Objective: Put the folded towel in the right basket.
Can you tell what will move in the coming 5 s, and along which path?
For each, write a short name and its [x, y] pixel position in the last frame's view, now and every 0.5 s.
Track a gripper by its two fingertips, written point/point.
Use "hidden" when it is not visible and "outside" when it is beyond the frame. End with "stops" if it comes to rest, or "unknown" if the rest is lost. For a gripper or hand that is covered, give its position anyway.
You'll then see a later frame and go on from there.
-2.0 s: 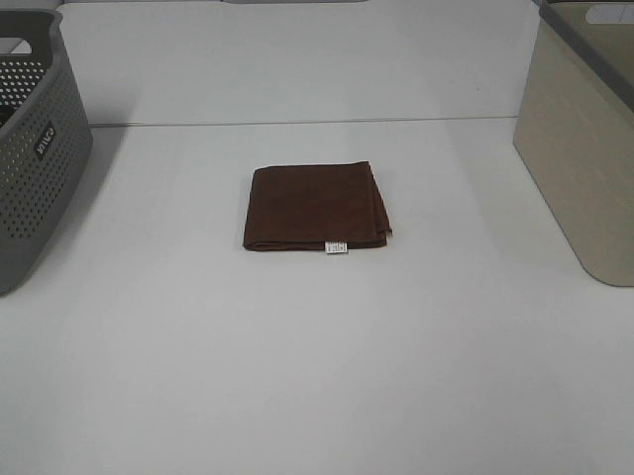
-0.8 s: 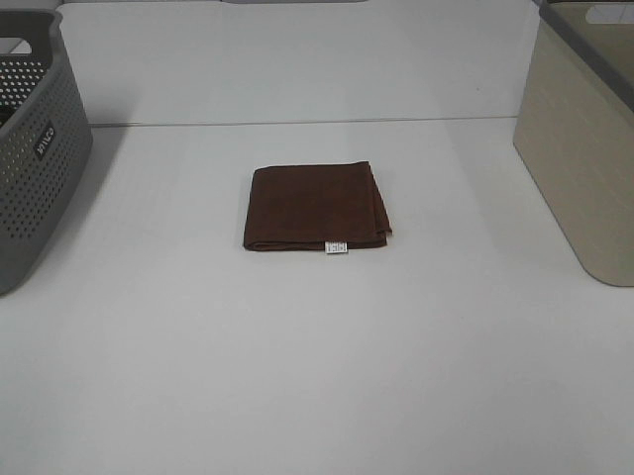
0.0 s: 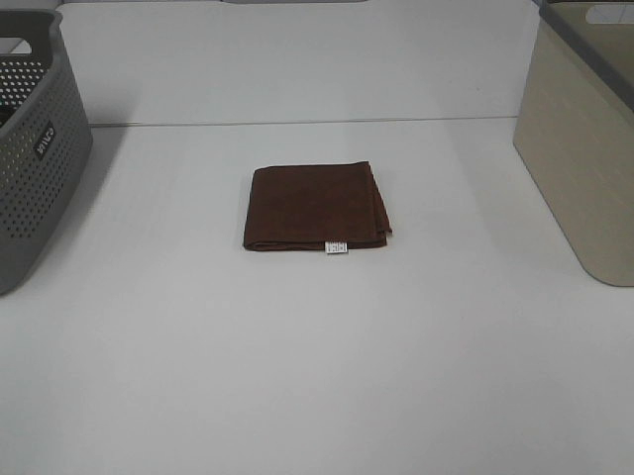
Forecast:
black robot gripper: outside outside outside outside outside outside outside outside [385, 84]/[437, 90] [353, 157]/[402, 168] [351, 188]/[396, 199]

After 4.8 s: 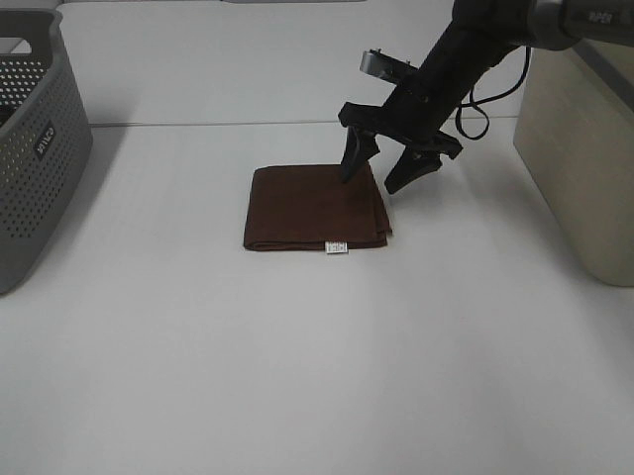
folded brown towel: [316, 207] [316, 207] [315, 206] [318, 200] [376, 110] [456, 33] [600, 14] hidden hidden hidden hidden
black robot gripper: [345, 182]/[390, 193] [358, 195]/[402, 208] [355, 199]/[384, 204] [353, 203]/[367, 200] outside outside outside outside outside outside outside

